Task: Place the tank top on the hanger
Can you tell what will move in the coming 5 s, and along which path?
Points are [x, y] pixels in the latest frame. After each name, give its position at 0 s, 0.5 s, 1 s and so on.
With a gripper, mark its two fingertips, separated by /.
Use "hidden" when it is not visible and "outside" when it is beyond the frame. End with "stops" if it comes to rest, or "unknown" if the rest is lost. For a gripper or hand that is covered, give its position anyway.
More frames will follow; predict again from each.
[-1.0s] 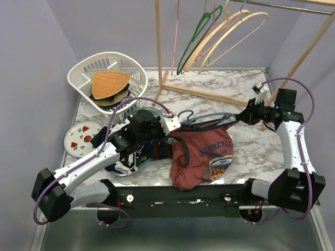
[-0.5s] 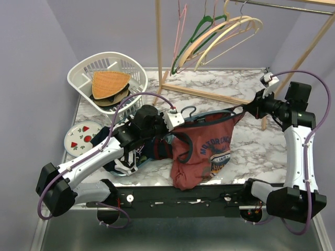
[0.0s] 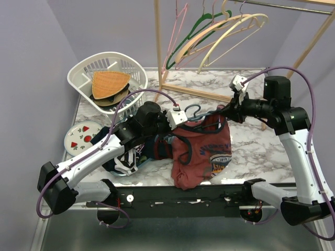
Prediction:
red tank top with navy trim: [201, 149] [202, 149] [202, 155] [201, 155] [205, 152] [225, 128] [259, 86] [269, 72] [266, 71] [264, 73] [263, 73]
blue plastic hanger: [198, 120] [202, 120] [209, 129] [210, 129] [222, 127] [258, 102] [296, 60] [310, 37] [308, 36] [302, 40] [300, 41]
robot's left gripper: [177, 127]/[177, 127] [179, 127]/[179, 127] [186, 130]/[186, 130] [184, 129]/[184, 129] [170, 104]/[179, 123] [160, 111]/[171, 129] [158, 114]/[170, 131] [159, 114]/[171, 131] stops
robot's right gripper: [220, 113]/[221, 110] [231, 125]/[240, 105] [228, 135]/[230, 119] [224, 136]/[224, 132] [236, 135]/[236, 134] [269, 118]/[270, 117] [313, 74]/[315, 74] [321, 53]/[324, 52] [316, 51]/[319, 51] [308, 57]/[310, 57] [306, 59]/[311, 58]

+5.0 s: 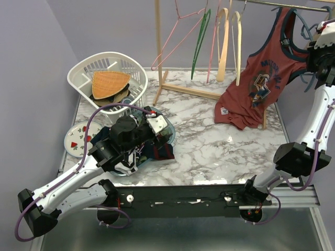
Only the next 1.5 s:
robot's left gripper: [162, 115]/[173, 133] [161, 115]/[172, 133] [159, 114]/[171, 131] [154, 111]/[168, 125]
robot's right gripper: [306, 59]/[311, 58] [296, 63]/[317, 59] [284, 76]/[312, 68] [254, 112]/[274, 109]

